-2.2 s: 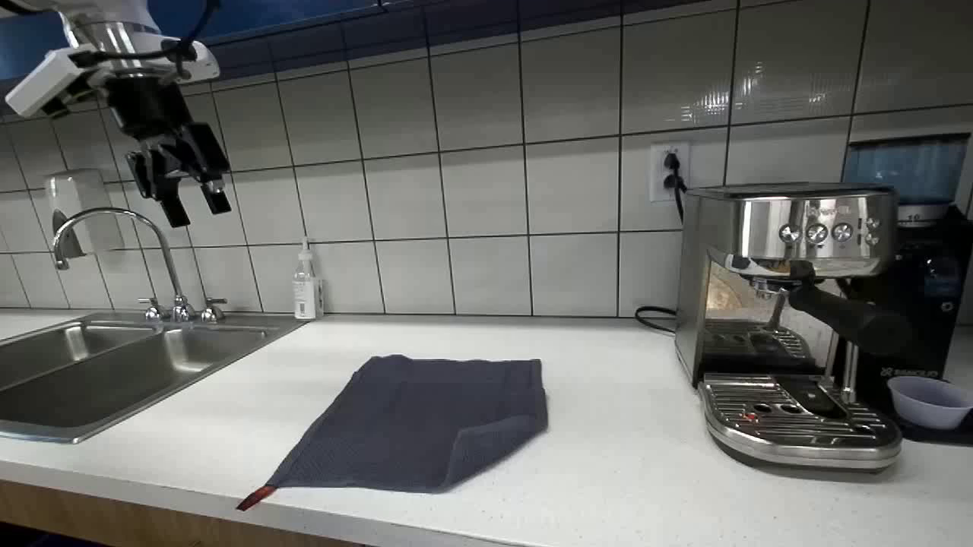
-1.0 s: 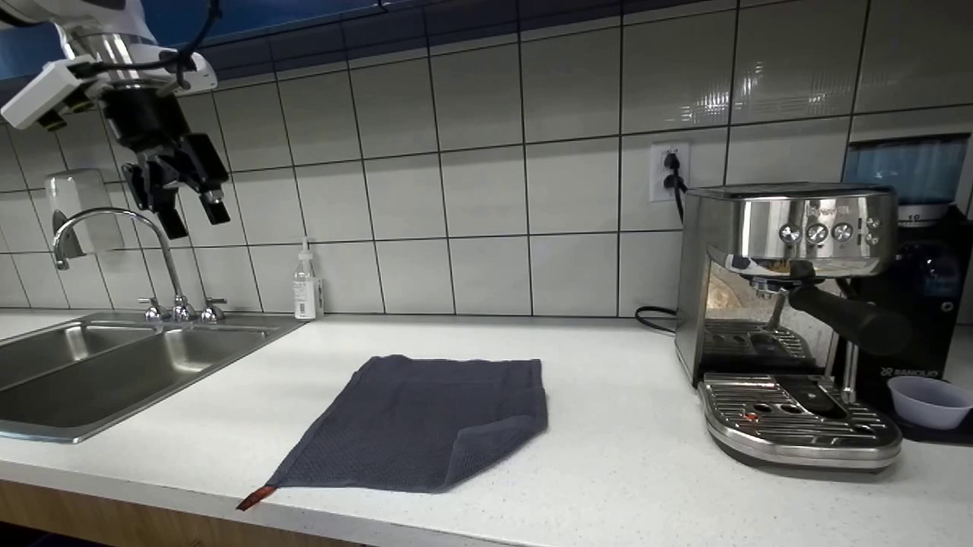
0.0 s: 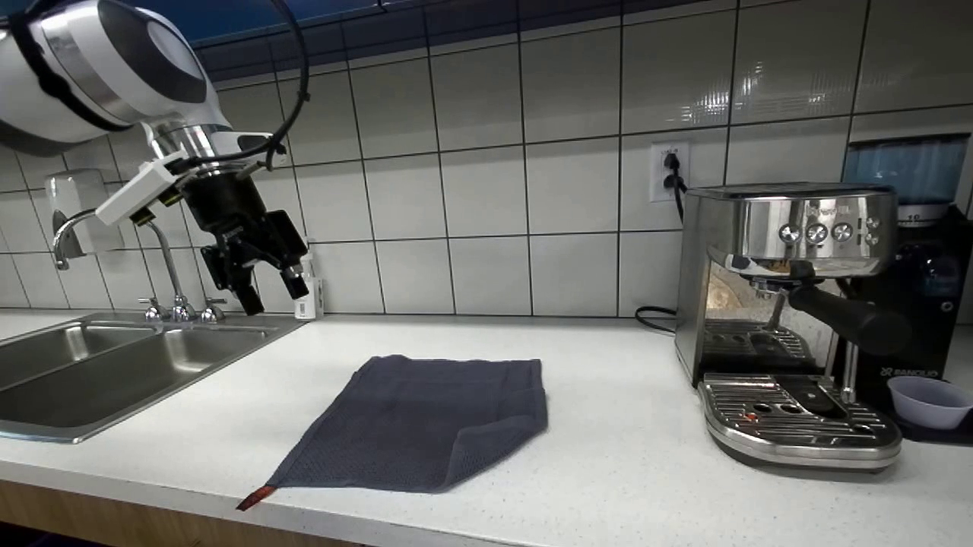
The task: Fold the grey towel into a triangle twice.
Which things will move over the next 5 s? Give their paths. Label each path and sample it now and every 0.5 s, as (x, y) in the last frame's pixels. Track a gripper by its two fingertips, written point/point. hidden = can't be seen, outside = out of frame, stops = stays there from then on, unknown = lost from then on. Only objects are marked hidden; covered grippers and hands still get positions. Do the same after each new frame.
gripper: (302, 296)/(258, 313) (348, 325)/(302, 344) (388, 352)/(341, 373) (409, 377)/(360, 397) (409, 376)/(360, 397) (416, 392)/(367, 411) (443, 415)/(395, 432) (471, 428)/(423, 443) (487, 440)/(438, 454) (500, 441)/(451, 455) (505, 437)/(457, 451)

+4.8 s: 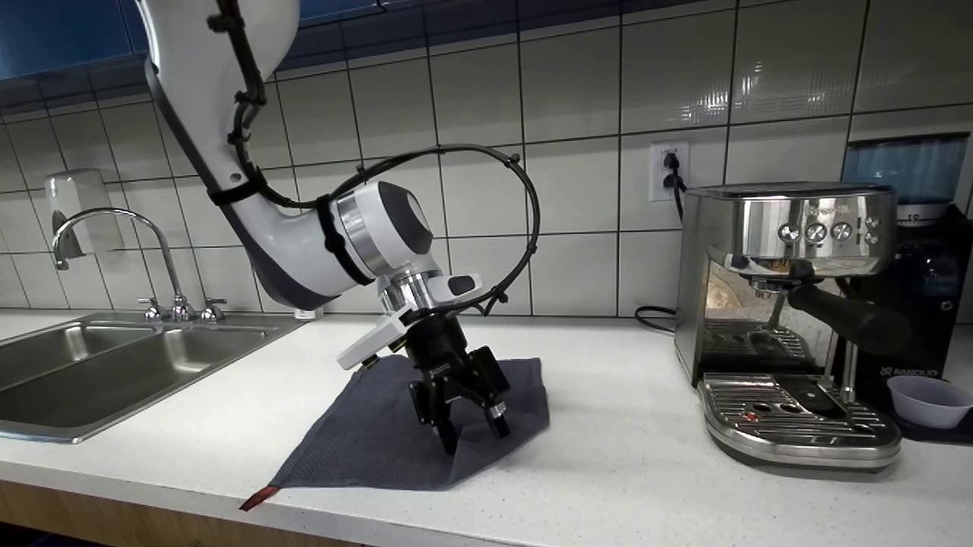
grey towel: (421, 424) (423, 422) (424, 422) (424, 422) (424, 422) (424, 422) (419, 419) (415, 415) (407, 411) (400, 405) (399, 394)
gripper: (504, 439)/(455, 453) (508, 433)/(459, 450) (512, 429)/(463, 449) (511, 437)/(476, 452) (496, 450)/(491, 452) (494, 447)/(493, 447) (492, 417)/(491, 418) (472, 386)/(471, 386) (437, 368)/(437, 368) (403, 357)/(402, 357) (394, 334)/(393, 335)

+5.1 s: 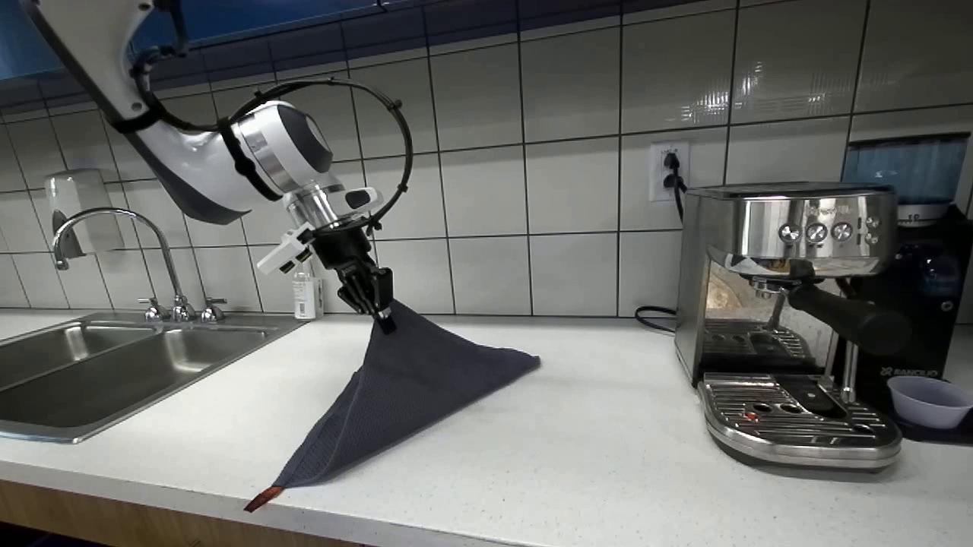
gripper: (391, 332)/(391, 332) (379, 331)/(378, 332) (377, 332)/(376, 332) (377, 339)/(376, 339) (375, 346)/(375, 346) (379, 350)/(379, 350) (381, 352)/(376, 353) (387, 344)/(369, 350) (391, 330)/(370, 336) stops

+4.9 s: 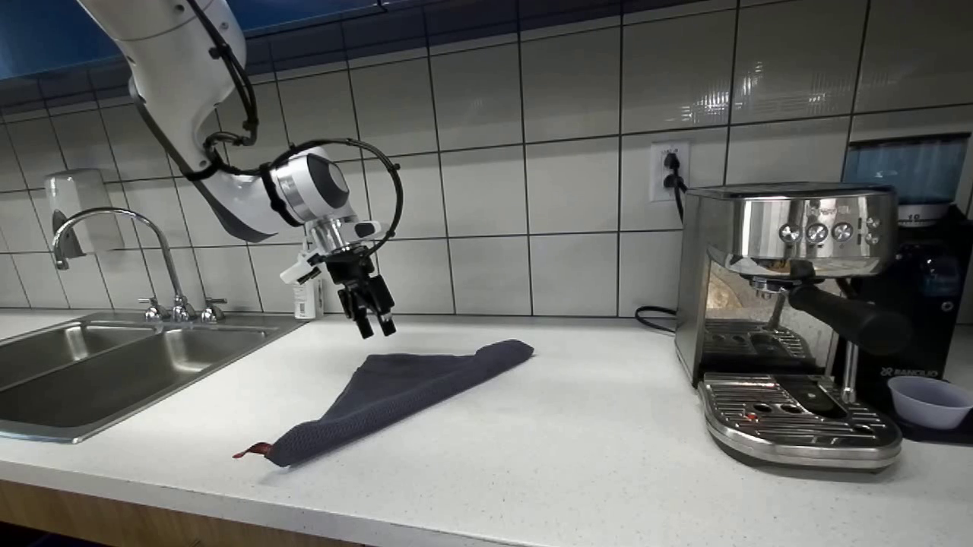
gripper: (392, 334)/(369, 338) (400, 337)/(380, 339) (428, 347)/(414, 343) (448, 345)/(436, 340) (469, 344)/(458, 338) (491, 346)/(480, 339) (520, 354)/(510, 344) (534, 356)/(524, 345) (528, 354)/(518, 343) (527, 356)/(519, 347) (522, 353)/(520, 351)

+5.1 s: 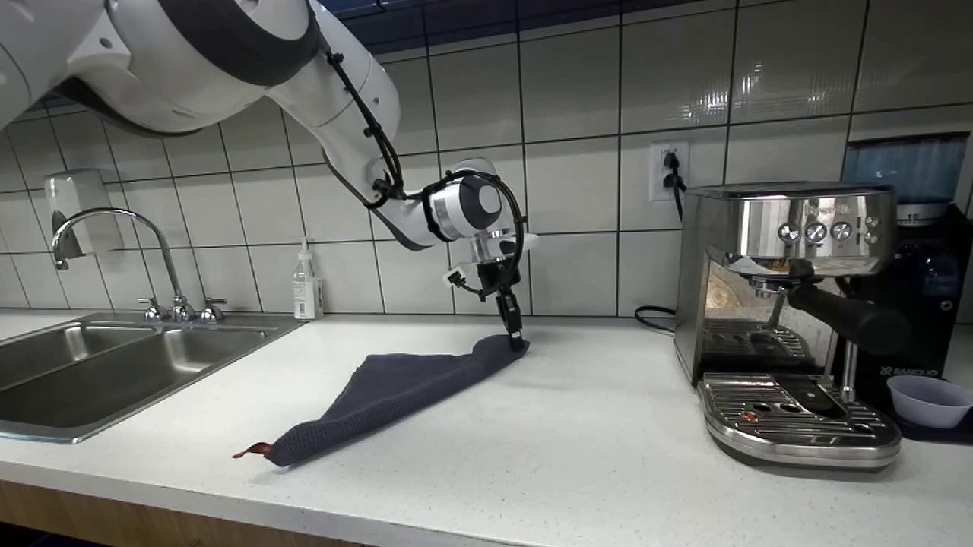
grey towel: (394, 394) (396, 391) (396, 391) (393, 390) (391, 390) (390, 391) (388, 391) (385, 391) (379, 394) (372, 396) (368, 398)
gripper: (520, 351)/(520, 350) (518, 333)/(518, 332) (499, 328)/(498, 328) (474, 317)/(474, 317) (469, 319)/(469, 319) (461, 319)/(460, 318) (450, 318)/(449, 318) (437, 317)/(436, 316) (412, 322)/(411, 322) (386, 322)/(386, 322) (368, 322)/(368, 322)

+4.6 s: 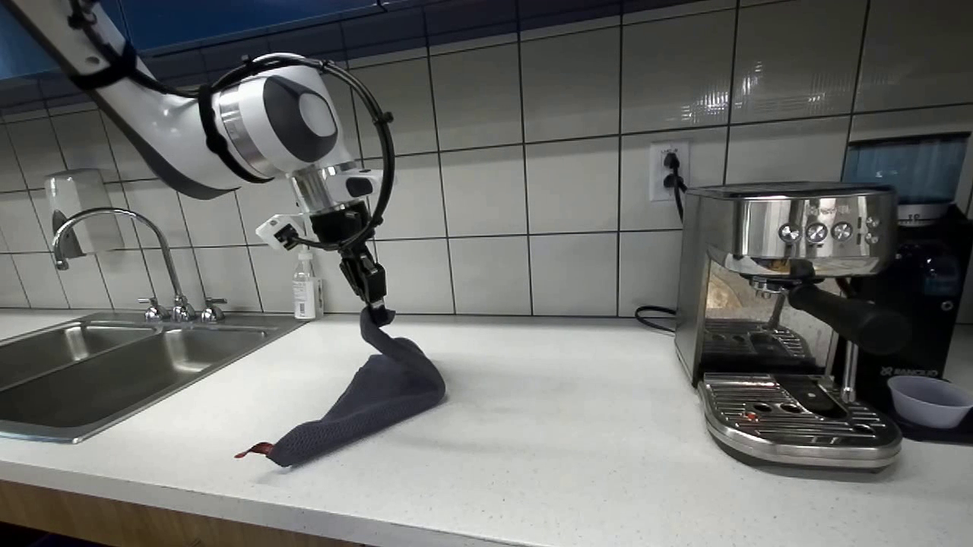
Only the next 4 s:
gripper: (382, 322)/(382, 321) (366, 323)/(365, 323) (351, 337)/(350, 337) (338, 354)/(337, 354) (334, 363)/(329, 362) (344, 360)/(319, 355) (350, 357)/(315, 351) (348, 362)/(303, 360) (343, 368)/(291, 370)

